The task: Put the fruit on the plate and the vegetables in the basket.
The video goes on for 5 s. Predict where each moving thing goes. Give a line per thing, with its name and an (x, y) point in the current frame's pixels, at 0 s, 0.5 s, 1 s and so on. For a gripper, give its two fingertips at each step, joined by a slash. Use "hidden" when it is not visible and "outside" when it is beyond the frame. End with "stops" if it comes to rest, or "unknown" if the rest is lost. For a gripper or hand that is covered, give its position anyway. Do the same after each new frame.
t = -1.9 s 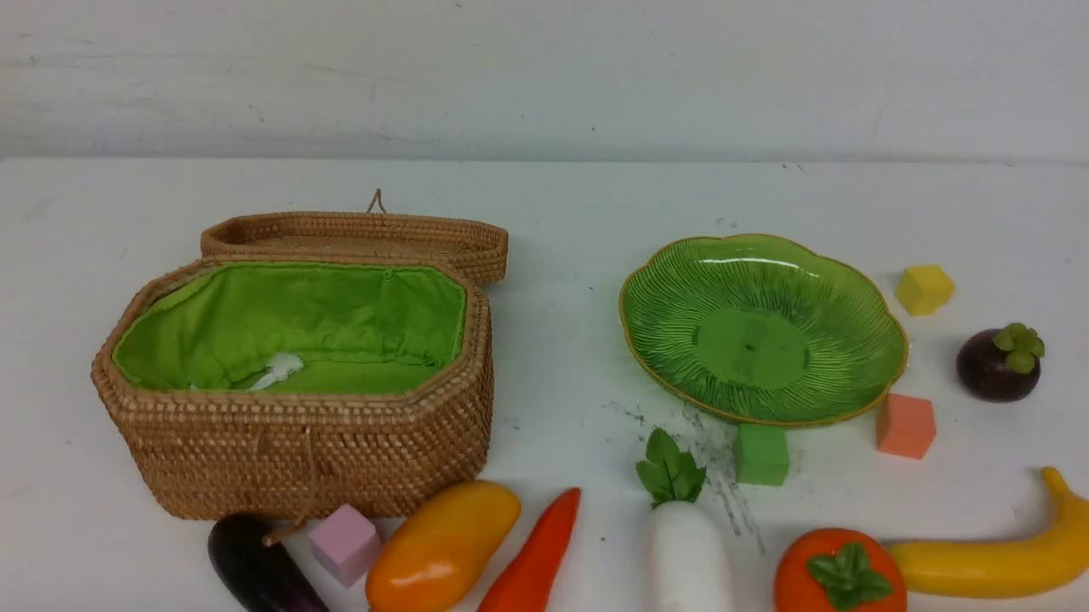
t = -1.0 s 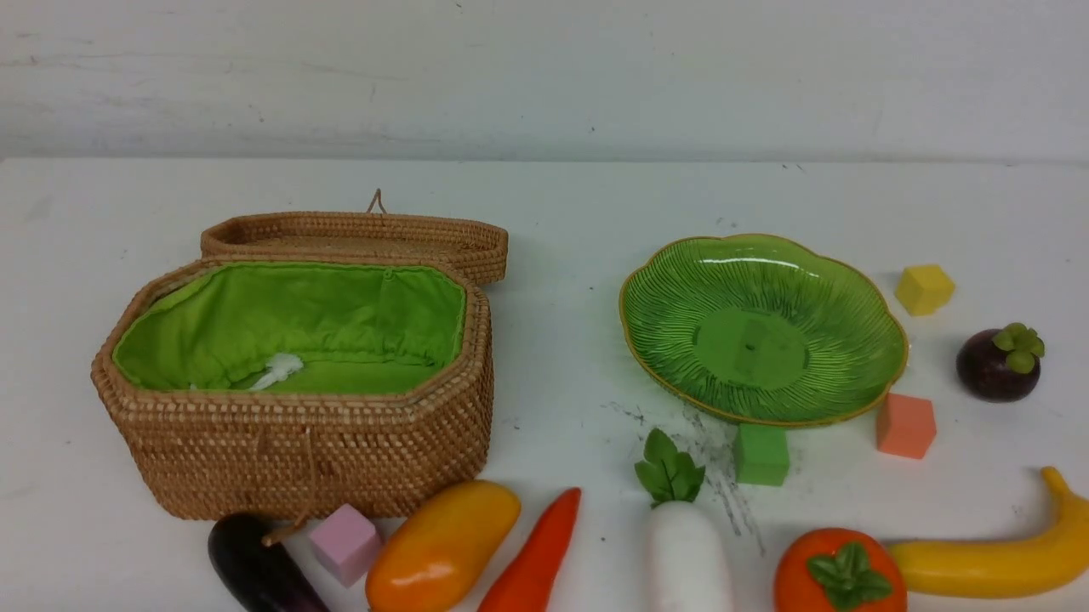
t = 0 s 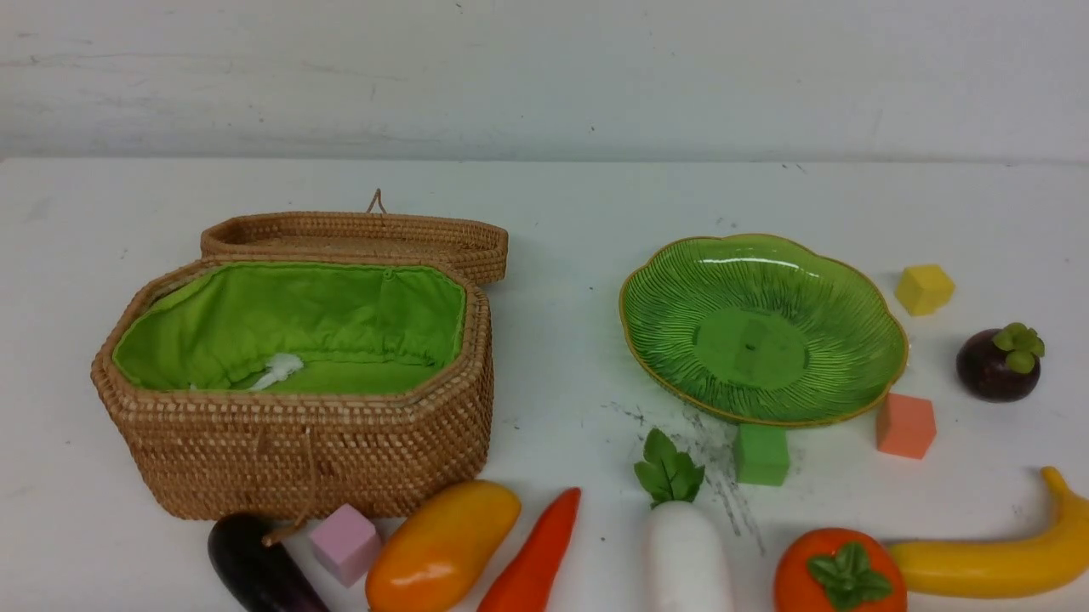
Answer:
purple eggplant: (276, 580) (276, 580) (276, 580) (276, 580) (276, 580) (276, 580) (276, 580) (273, 581) (259, 590) (203, 594) (137, 596)
robot's left gripper: outside outside outside outside (118, 600)/(163, 568) outside/(326, 574) outside/(337, 568) outside/(299, 574) outside/(297, 591) outside/(277, 610) outside

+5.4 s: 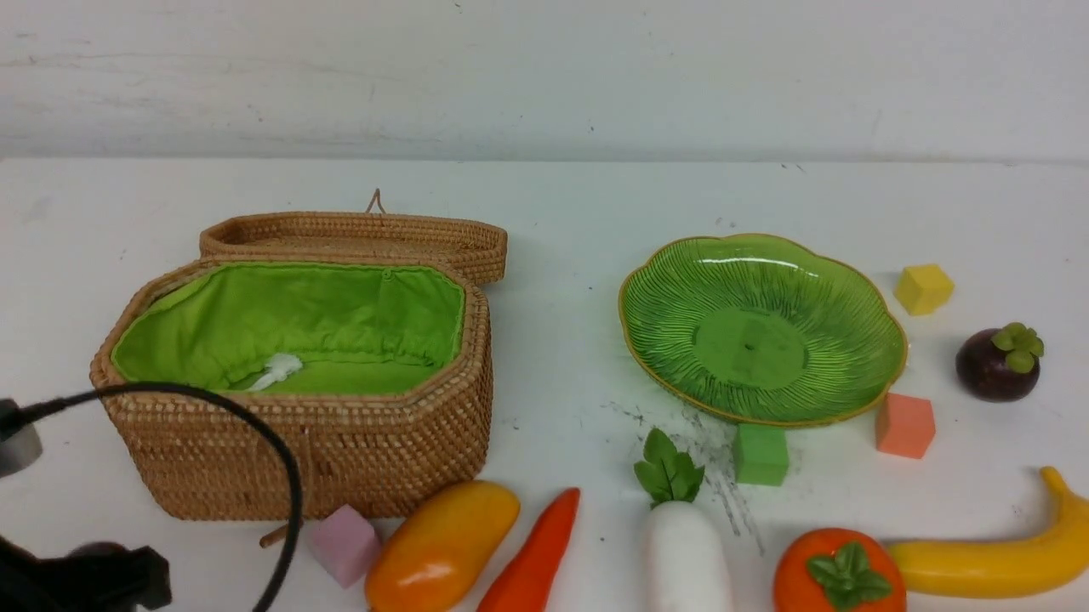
purple eggplant: (85, 598) (137, 467) (230, 339) (273, 307) (288, 342) (304, 377) hidden hidden hidden hidden hidden
robot's left gripper: outside (90, 453)/(166, 435) (228, 306)/(251, 356) (263, 260)/(267, 312) (258, 264)/(267, 352) (296, 220)/(327, 300) (451, 454)/(530, 500) (501, 599)/outside (518, 578)/outside (511, 591)/outside (522, 593)/outside

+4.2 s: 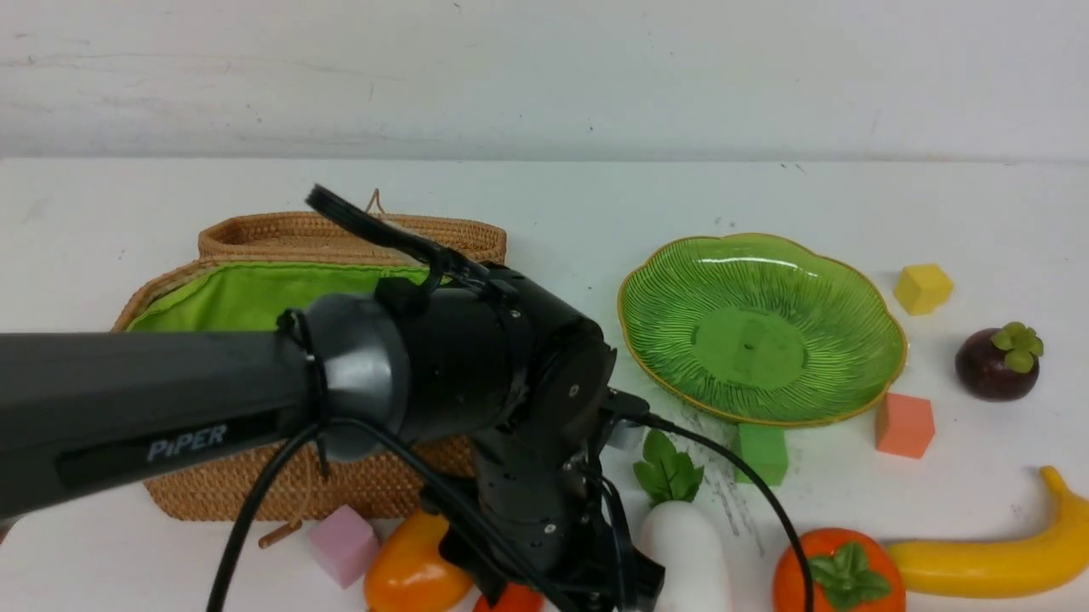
orange-red carrot: (524, 578) (533, 583) (542, 588) hidden hidden (394, 379) (317, 297) (352, 345) stops
robot's left gripper: (516, 592)/outside (511, 591)/outside (522, 593)/outside outside (530, 597)/outside (350, 360)/(418, 348) (302, 320)/(348, 274) (290, 334)/(357, 270) (354, 348)/(423, 293) (507, 481)/(601, 470) (582, 513)/(678, 522)

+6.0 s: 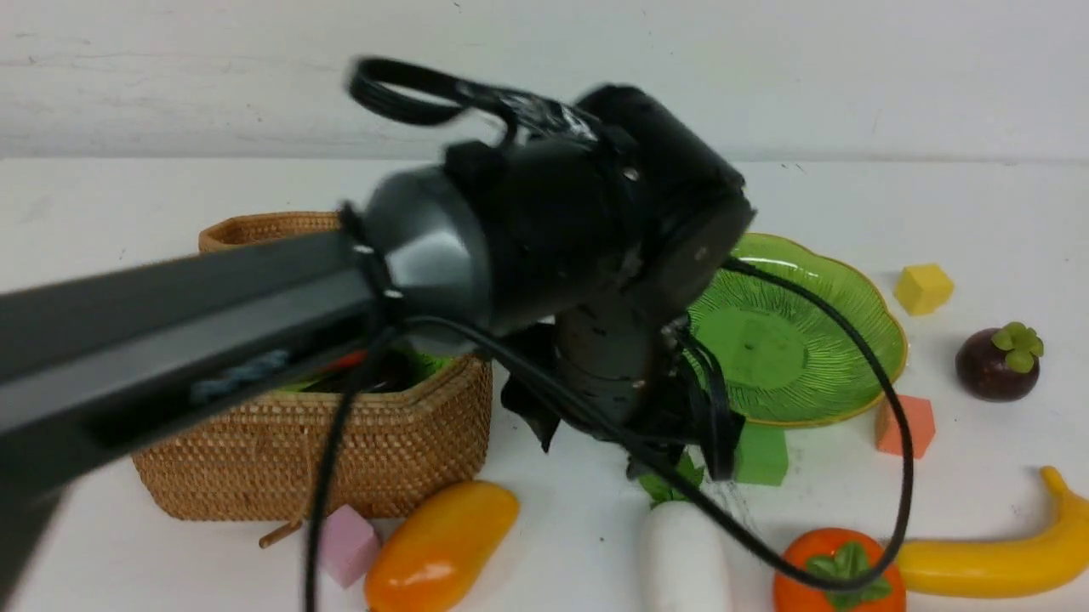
orange mango: (441, 549) (441, 549) (441, 549) (449, 551) (479, 566) (553, 543) (620, 441) (688, 340) (725, 312) (754, 303) (754, 303)
robot's left gripper: (561, 429)/(637, 463) (347, 505)/(409, 538) (383, 522)/(467, 562) (417, 543)/(492, 580) (431, 567)/(508, 606) (534, 524)/(613, 557) (682, 285)/(757, 304) (674, 328)/(743, 341) (666, 333)/(741, 348) (576, 113)/(582, 114) (255, 298)/(255, 298)

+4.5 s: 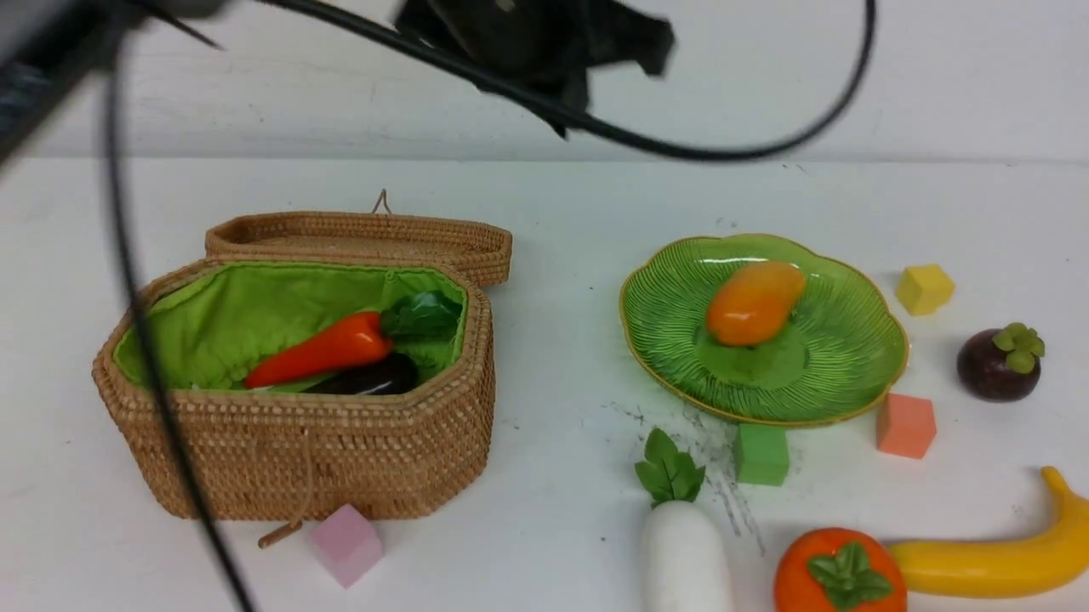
robot's left gripper: (576, 113)/(582, 114) (255, 298)/(255, 298) outside outside (1, 495)/(2, 496) outside outside stops

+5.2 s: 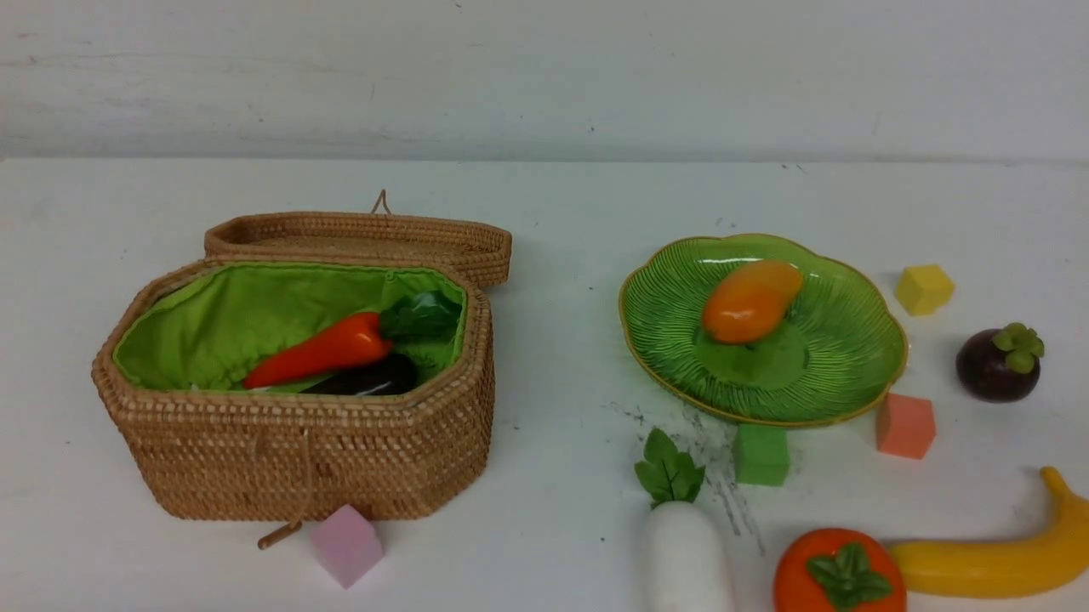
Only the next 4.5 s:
yellow banana: (1011, 556) (1011, 556) (1011, 556) (1011, 556) (1007, 564) (1035, 478) (986, 379) (901, 343) (871, 359) (854, 361)
robot's right gripper: outside outside outside (1020, 490)/outside (1012, 552)/outside (1052, 478)/outside (1022, 264)/(1072, 288) (878, 306)/(924, 317) (848, 331)/(892, 336) (835, 344)/(878, 348)

